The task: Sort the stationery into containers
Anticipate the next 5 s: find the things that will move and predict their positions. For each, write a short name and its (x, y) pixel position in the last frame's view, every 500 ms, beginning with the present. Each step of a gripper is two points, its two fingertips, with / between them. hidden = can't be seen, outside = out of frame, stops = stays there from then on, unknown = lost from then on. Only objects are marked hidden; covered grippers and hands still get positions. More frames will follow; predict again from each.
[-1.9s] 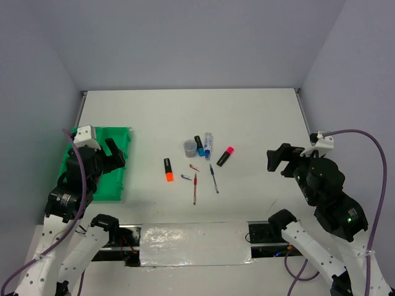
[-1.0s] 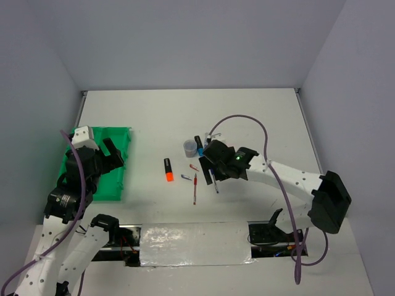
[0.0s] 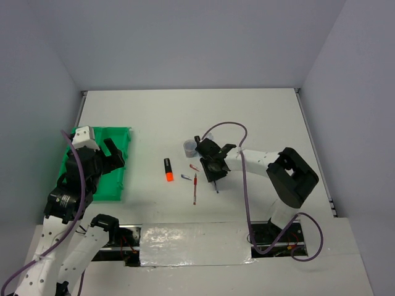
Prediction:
blue pen: (214, 179) (219, 178) (225, 174) (233, 174) (241, 173) (245, 173) (246, 173) (239, 177) (219, 186) (195, 192) (195, 185)
blue pen cap: (186, 177) (186, 177) (186, 177) (186, 177) (186, 177) hidden hidden (184, 180) (186, 170) (189, 157) (191, 157)
robot's left gripper: (97, 157)/(121, 150) (97, 157)/(121, 150) (143, 161)/(164, 153) (174, 176)/(190, 161) (177, 184)/(190, 170) (177, 185)/(187, 173) (181, 182)/(183, 179) (183, 181)/(185, 179) (184, 159)/(186, 158) (187, 155)/(189, 155) (190, 155)/(191, 155)
robot's right gripper: (211, 180)/(216, 179) (217, 182)/(217, 182) (233, 168)/(233, 168) (246, 172)/(246, 172) (245, 174)/(245, 174) (245, 174)/(245, 174) (246, 173)/(246, 173) (244, 173)/(244, 173) (216, 190)/(216, 190) (195, 193)/(195, 193) (195, 185)/(195, 185)

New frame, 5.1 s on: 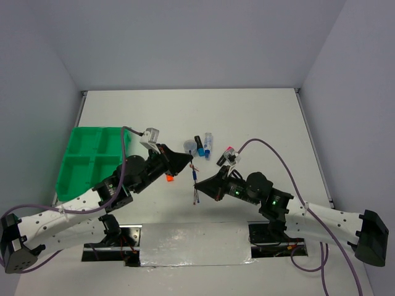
blue pen: (196, 184) (196, 181) (196, 182) (197, 180) (198, 177) (198, 174) (200, 169) (200, 166) (200, 160) (199, 153) (198, 151)
blue pen cap: (191, 157) (192, 157) (192, 156) (193, 157) (193, 158) (194, 156) (195, 153) (195, 150) (195, 143) (196, 136) (195, 134)
robot's left gripper: (190, 155)/(191, 155) (191, 156)/(192, 156) (191, 155)/(192, 155) (192, 156)/(193, 157) (193, 157)/(194, 157) (194, 155)/(195, 156) (195, 152)/(196, 153) (195, 152)/(196, 152) (195, 153)/(196, 153) (193, 163)/(201, 167) (191, 163)/(203, 173)
robot's right gripper: (195, 184)/(195, 184) (195, 181)/(195, 181) (195, 182)/(195, 182) (196, 180)/(196, 180) (197, 176)/(197, 176) (198, 172)/(198, 172) (200, 167)/(200, 167) (201, 165)/(201, 165) (201, 166)/(201, 166) (199, 153)/(199, 153) (200, 149)/(200, 149)

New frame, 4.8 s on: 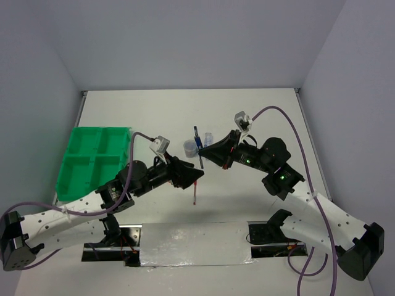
blue pen: (199, 149) (196, 153) (194, 157) (192, 164) (191, 163) (180, 151) hidden hidden hidden hidden (106, 179)
blue pen cap: (196, 132) (192, 137) (189, 141) (187, 149) (185, 148) (175, 136) hidden hidden hidden hidden hidden
robot's left gripper: (193, 165)/(203, 171) (187, 155)/(200, 168) (189, 147)/(201, 158) (183, 141)/(196, 149) (186, 147)/(196, 154) (192, 148)/(193, 149) (131, 129)/(132, 129) (96, 151)/(97, 150) (101, 171)/(104, 169) (96, 173)/(108, 165) (90, 157)/(110, 141)
robot's right gripper: (199, 150)/(199, 150) (196, 156)/(196, 156) (194, 159)/(194, 159) (192, 165)/(192, 165) (192, 164)/(192, 164) (188, 169)/(194, 155) (205, 176)/(213, 157) (207, 183)/(214, 164) (205, 183)/(212, 164) (201, 182)/(209, 165) (196, 171)/(211, 163)

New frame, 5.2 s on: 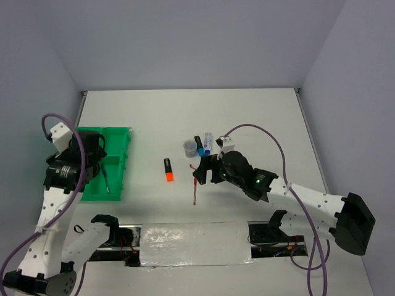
red pen: (195, 189) (195, 189) (195, 189) (195, 189) (195, 189) (197, 192) (200, 199) (205, 203) (231, 182) (240, 181) (242, 183)
robot's left gripper: (71, 169)/(93, 151) (74, 168)/(96, 151) (106, 165)/(127, 155) (118, 168)/(138, 166) (117, 168)/(137, 165) (117, 168)/(137, 165) (117, 168)/(137, 165) (116, 169)/(136, 162) (160, 173)/(177, 160) (184, 172)/(198, 156) (185, 176)/(198, 162)
robot's right gripper: (194, 172)/(212, 168) (192, 169)/(212, 167) (189, 178)/(208, 171) (180, 178)/(193, 165) (190, 176)/(204, 171) (190, 180)/(201, 178) (196, 186)/(197, 185) (202, 196)/(203, 196) (232, 175)/(232, 175) (238, 176)/(239, 176) (240, 177)/(241, 177)

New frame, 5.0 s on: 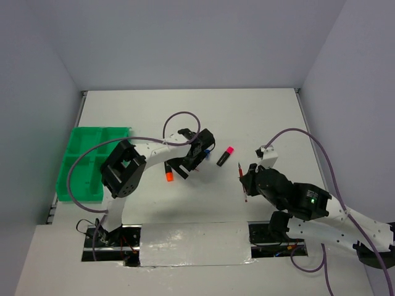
red pen: (243, 183) (241, 183) (239, 184) (234, 186) (223, 193) (220, 193) (207, 194) (200, 194) (200, 191) (201, 188) (201, 187)
red pen cap: (194, 168) (193, 168) hidden (185, 176) hidden hidden (188, 163) (193, 162) (195, 162) stops
robot's left gripper: (185, 176)/(198, 162) (183, 177)/(194, 165) (185, 176)/(186, 175) (185, 177)/(186, 177) (185, 174)/(185, 173) (182, 183)/(182, 183) (190, 161)/(190, 161) (193, 161)/(193, 161) (194, 163)/(194, 163) (197, 164)/(197, 164) (197, 164)/(197, 164)
robot's right gripper: (241, 177)/(241, 177) (238, 179)/(239, 178) (238, 179)/(238, 178) (230, 181)/(231, 181) (218, 190)/(218, 190) (226, 182)/(226, 182) (203, 195)/(203, 195) (198, 189)/(198, 189) (198, 186)/(198, 186) (200, 183)/(200, 182) (200, 181)/(201, 181)

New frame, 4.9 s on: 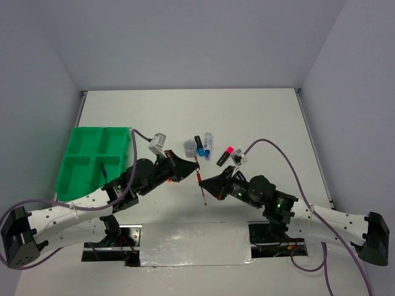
red pen: (201, 187) (200, 187) (200, 186) (202, 184) (200, 184) (201, 183) (201, 183) (200, 183) (200, 182) (200, 180) (201, 176)
red pen cap: (197, 163) (195, 163) (194, 155) (194, 155) stops
robot's left gripper: (197, 164)/(197, 164) (195, 164)/(195, 164) (194, 156)/(194, 155) (194, 156)/(194, 156) (194, 157)/(194, 157) (194, 158)/(194, 158) (195, 159)/(195, 159) (194, 158)/(194, 158) (194, 160)/(194, 160) stops
robot's right gripper: (200, 181)/(200, 181) (199, 181)/(199, 181) (198, 181)/(199, 181) (200, 179)/(201, 178) (199, 179)/(199, 179) (199, 178)/(200, 178) (199, 178)/(200, 178) (199, 178)/(200, 178) (198, 177)/(199, 177) (198, 175)/(199, 175) (200, 171)/(200, 171)

